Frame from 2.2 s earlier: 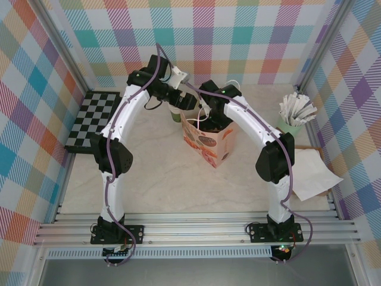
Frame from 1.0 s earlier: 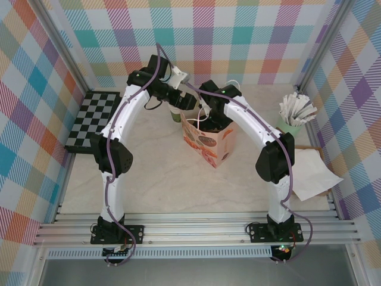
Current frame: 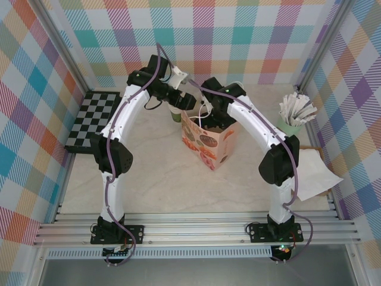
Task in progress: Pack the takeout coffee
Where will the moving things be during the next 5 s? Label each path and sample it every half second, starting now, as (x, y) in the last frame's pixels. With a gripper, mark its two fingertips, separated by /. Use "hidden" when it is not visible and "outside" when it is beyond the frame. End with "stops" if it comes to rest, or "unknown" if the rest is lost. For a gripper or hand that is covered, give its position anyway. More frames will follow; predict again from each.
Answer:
robot's left gripper: (182, 99)/(195, 105) (182, 99)/(194, 105) (183, 101)/(193, 106) (186, 103)/(190, 105) (187, 104)/(188, 104) (187, 104)/(187, 104) (185, 105)/(186, 105) (183, 106)/(185, 107) (170, 91)/(188, 91) (160, 73)/(179, 68) (165, 74)/(183, 70)
robot's right gripper: (202, 131)/(222, 125) (203, 127)/(224, 121) (203, 122)/(225, 116) (202, 121)/(223, 113) (200, 117)/(221, 106) (202, 105)/(224, 93) (256, 98)/(283, 102) (277, 119)/(299, 132) (293, 116)/(308, 131) (308, 112)/(313, 121) (312, 115)/(315, 122)

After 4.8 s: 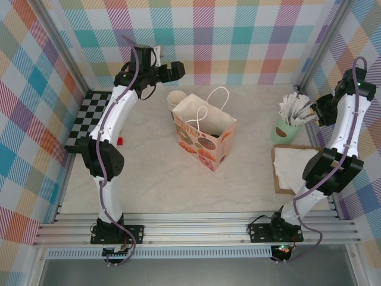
paper-wrapped straw: (289, 113) (289, 113) (289, 113) (289, 113) (289, 113) (289, 113) (289, 113) (289, 113) (289, 113) (290, 109) (285, 93)
robot's left gripper: (165, 73)/(183, 70) (165, 72)/(183, 69) (165, 73)/(183, 70) (165, 73)/(183, 70) (165, 73)/(183, 70) (165, 73)/(183, 70) (165, 73)/(183, 70) (164, 74)/(183, 71) (164, 74)/(183, 71) (166, 76)/(184, 76) (176, 88)/(189, 92)
robot's right gripper: (313, 113)/(317, 121) (312, 115)/(314, 119) (313, 116)/(314, 119) (298, 105)/(304, 112) (280, 107)/(287, 109) (281, 114)/(287, 113) (283, 118)/(289, 117) (286, 117)/(287, 117) (291, 117)/(292, 117) (299, 100)/(300, 100) (309, 89)/(309, 89)

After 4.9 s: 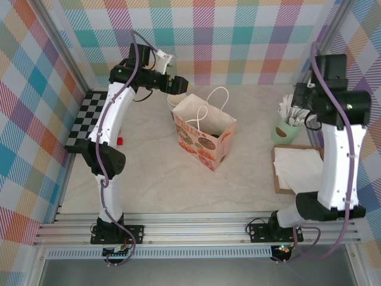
bread-print paper bag: (205, 132) (205, 132) (204, 132) (203, 134) (201, 137) (201, 137) (201, 134) (199, 131) stops
paper-wrapped straw: (293, 102) (263, 67) (232, 98) (209, 117) (196, 123) (195, 124) (197, 124) stops
robot's left gripper: (176, 83)/(189, 87) (185, 100)/(194, 103) (188, 105)/(188, 105) (186, 108)/(186, 108) (179, 113)/(179, 113) (179, 112)/(179, 112) (177, 111)/(177, 111) (174, 109)/(177, 107) (153, 109)/(173, 101) (130, 109)/(150, 97) (134, 105)/(153, 92)
robot's right gripper: (308, 94)/(308, 94) (283, 72)/(284, 72) (248, 93)/(249, 93) (212, 107)/(213, 107) (198, 110)/(199, 110) (195, 115)/(196, 115) (199, 111)/(213, 110) (276, 121)/(295, 137) (303, 169)/(309, 193) (298, 183)/(301, 207) (301, 182)/(304, 200)

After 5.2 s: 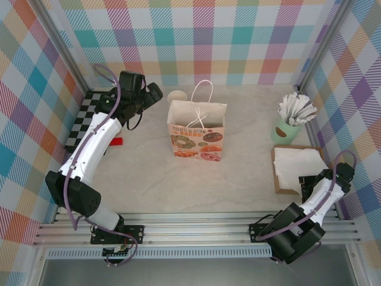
white paper napkin: (308, 173) (308, 172) (311, 158) (295, 126) (253, 97) (230, 80) (210, 84) (198, 85) (186, 87) (184, 90) (183, 91)
robot's left gripper: (136, 106)/(155, 93) (138, 107)/(157, 93) (138, 99)/(157, 87) (164, 60)/(181, 55) (180, 86)/(194, 100) (186, 97)/(195, 115) (181, 75)/(193, 94) (187, 71)/(187, 71) (175, 72)/(175, 72) (184, 81)/(184, 81) (178, 74)/(178, 74)
robot's right gripper: (301, 184)/(303, 197) (302, 187)/(303, 191) (321, 161)/(321, 162) (327, 100)/(327, 100) (257, 66)/(258, 66) (240, 54)/(241, 54) (212, 60)/(213, 60) (192, 65)/(193, 65) (197, 103)/(211, 94) (194, 116)/(204, 105) (198, 112)/(206, 104)

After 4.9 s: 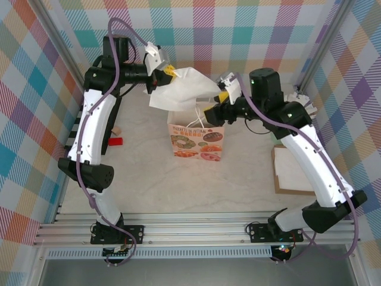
bread-print paper bag: (197, 131) (197, 131) (197, 137) (196, 142) (197, 142) (199, 144) stops
paper-wrapped straw: (196, 122) (196, 122) hidden hidden hidden (204, 139) (204, 139) (204, 139) hidden hidden hidden
white paper napkin: (183, 90) (182, 93) (187, 100) (191, 108) (190, 118) (193, 121) (194, 119) (199, 115) (195, 121) (197, 127) (198, 133)
robot's left gripper: (178, 74)/(178, 74) (178, 76)/(178, 76) (179, 77)/(179, 77) (188, 92)/(188, 92) (188, 103)/(188, 103) (190, 105)/(190, 105) (191, 105)/(191, 105) (187, 101)/(189, 108) (161, 90)/(178, 98) (157, 118)/(173, 119) (166, 122)/(177, 122)
robot's right gripper: (203, 111)/(214, 100) (190, 120)/(196, 114) (192, 120)/(193, 119) (190, 119)/(190, 118) (189, 130)/(190, 126) (202, 143)/(212, 120) (200, 113)/(209, 98) (198, 106)/(198, 105) (200, 117)/(200, 117) (199, 126)/(200, 126) (194, 134)/(195, 134)

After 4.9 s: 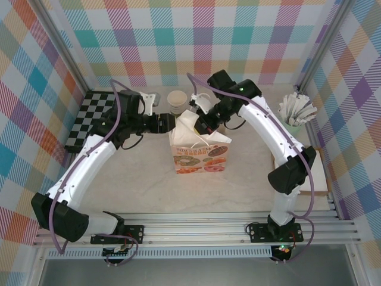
bread-print paper bag: (199, 145) (199, 146) (200, 145) (199, 143) (198, 142) (197, 140) (196, 139) (195, 137) (194, 137) (192, 138) (191, 140)
white paper napkin: (198, 132) (197, 136) (196, 138) (194, 138) (193, 138) (191, 137) (190, 135) (189, 132) (188, 131) stops
robot's left gripper: (164, 122)/(175, 122) (173, 125)/(178, 125) (174, 123)/(174, 123) (173, 122)/(173, 122) (171, 121)/(171, 121) (172, 121)/(172, 121) (171, 118)/(171, 118) (171, 116)/(171, 116) (170, 118)/(170, 118) (165, 116)/(165, 116) (154, 111)/(168, 116)
robot's right gripper: (196, 132)/(196, 132) (189, 141)/(190, 141) (192, 144)/(192, 143) (186, 138)/(186, 138) (186, 144)/(186, 144) (183, 143)/(191, 141) (191, 136)/(203, 129) (193, 138)/(201, 134) (190, 133)/(191, 133) (183, 132)/(184, 129) (184, 132)/(185, 125)

